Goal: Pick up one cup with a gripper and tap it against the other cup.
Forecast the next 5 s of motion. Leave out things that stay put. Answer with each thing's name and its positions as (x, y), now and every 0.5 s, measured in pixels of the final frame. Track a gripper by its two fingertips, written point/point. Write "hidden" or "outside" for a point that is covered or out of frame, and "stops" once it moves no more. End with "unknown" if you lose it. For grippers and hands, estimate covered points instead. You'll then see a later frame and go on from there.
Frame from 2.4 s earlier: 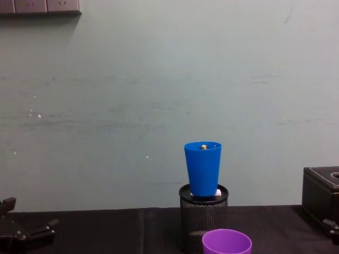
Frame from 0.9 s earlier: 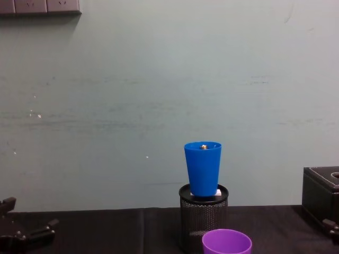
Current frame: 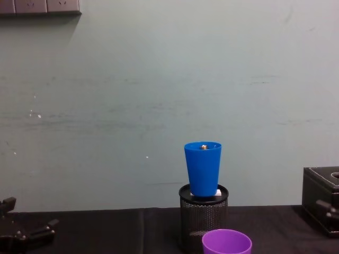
purple plastic cup: (226, 253) (226, 253) (226, 253) (226, 253) (226, 253) (226, 252) (226, 247) (222, 225) (213, 174) stops
right gripper: (318, 204)/(338, 185) (277, 253)/(313, 225) (238, 253)/(275, 243) (213, 253)/(252, 240) (204, 253)/(238, 240) (197, 251)/(230, 235) (194, 244)/(228, 226) (196, 217)/(227, 201) (188, 160)/(218, 149) stops

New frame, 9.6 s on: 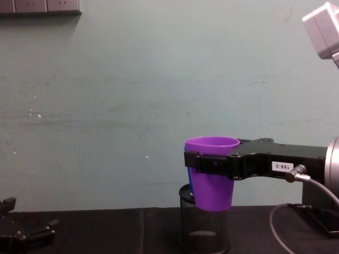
purple plastic cup: (212, 171) (212, 171) (215, 179) (220, 191) (219, 194) (210, 185) (210, 178) (210, 171) (209, 163) (208, 158) (208, 157)
right gripper: (186, 159)/(217, 147) (186, 159)/(217, 147) (189, 166)/(220, 154) (194, 177)/(224, 165) (194, 181)/(224, 168) (187, 173)/(216, 161) (187, 167)/(215, 156) (188, 161)/(214, 150) (188, 152)/(213, 143) (187, 147)/(212, 139) (186, 146)/(212, 139)

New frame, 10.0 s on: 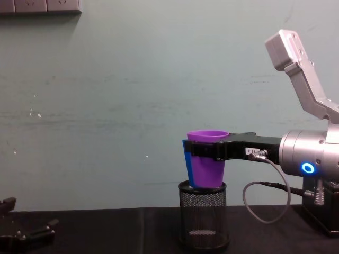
purple plastic cup: (208, 157) (208, 157) (208, 157) (208, 157) (208, 157) (208, 157) (211, 166) (216, 179) (220, 234) (229, 253) (230, 253)
right gripper: (186, 146)/(212, 139) (186, 146)/(212, 139) (186, 146)/(212, 139) (186, 146)/(212, 139) (186, 146)/(212, 139) (186, 146)/(212, 139) (188, 154)/(215, 145) (192, 167)/(221, 156) (193, 229)/(225, 210) (202, 252)/(234, 232) (204, 253)/(236, 235)

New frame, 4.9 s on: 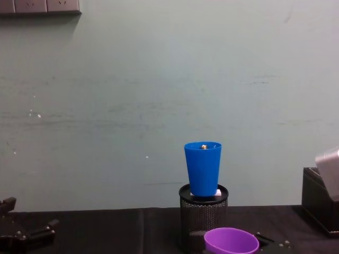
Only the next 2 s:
right gripper: (204, 253)/(236, 235) (201, 253)/(239, 234) (193, 240)/(237, 217) (248, 198)/(289, 184) (309, 211)/(338, 195)

